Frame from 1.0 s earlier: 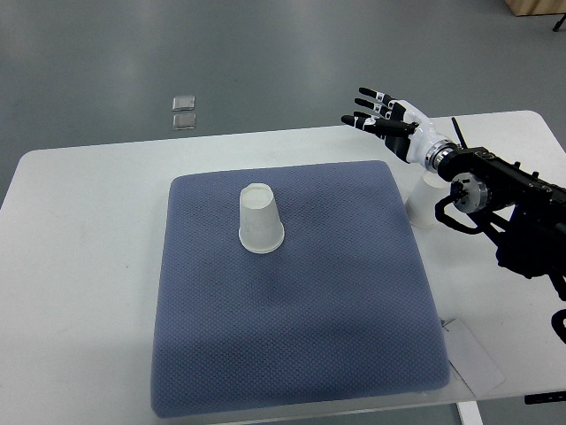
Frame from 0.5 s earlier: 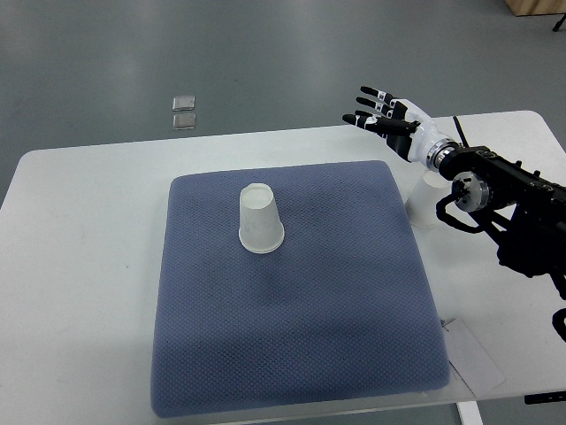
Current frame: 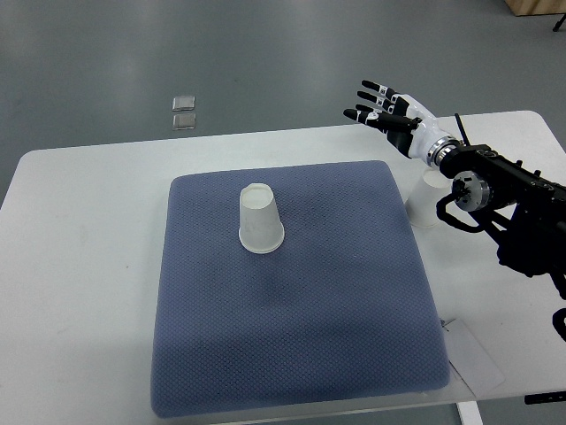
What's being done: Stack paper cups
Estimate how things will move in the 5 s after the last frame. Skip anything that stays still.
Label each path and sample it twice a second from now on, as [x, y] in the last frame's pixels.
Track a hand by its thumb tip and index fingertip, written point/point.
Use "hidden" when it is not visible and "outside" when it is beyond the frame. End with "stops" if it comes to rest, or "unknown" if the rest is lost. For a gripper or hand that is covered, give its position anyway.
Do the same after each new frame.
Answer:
white paper cup: [428, 198] [428, 198] [428, 198] [428, 198] [428, 198] [428, 198] [428, 198] [428, 198] [428, 198] [418, 152] [346, 89]
five-fingered robot hand: [365, 118]/[363, 82] [374, 113]/[372, 78] [384, 111]/[380, 74] [393, 109]/[388, 70] [411, 137]/[395, 97] [430, 174]/[401, 132] [441, 197]/[405, 158] [440, 201]/[409, 171] [438, 205]/[414, 183] [426, 156]/[406, 136] [356, 94]/[329, 73]

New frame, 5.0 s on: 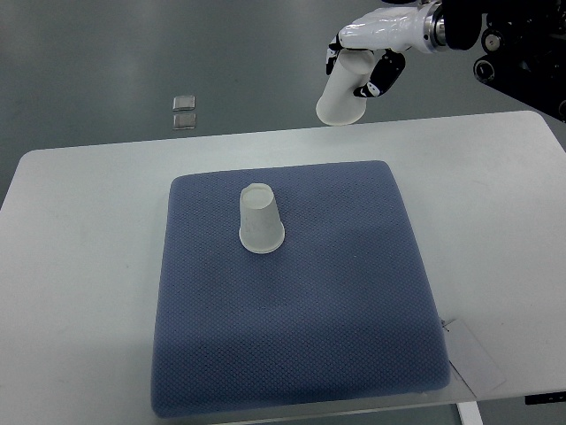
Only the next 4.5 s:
white paper cup: [346, 89] [309, 121] [272, 153] [251, 176] [254, 185] [258, 205] [260, 213] stops
five-fingered robot hand: [356, 93]/[328, 73] [318, 124]/[288, 107] [281, 155]/[248, 141] [260, 177]/[226, 166] [263, 186]/[229, 175] [277, 198]/[224, 172] [301, 151]/[251, 103] [324, 121]/[301, 70] [342, 126]/[351, 86] [353, 129]/[380, 96]

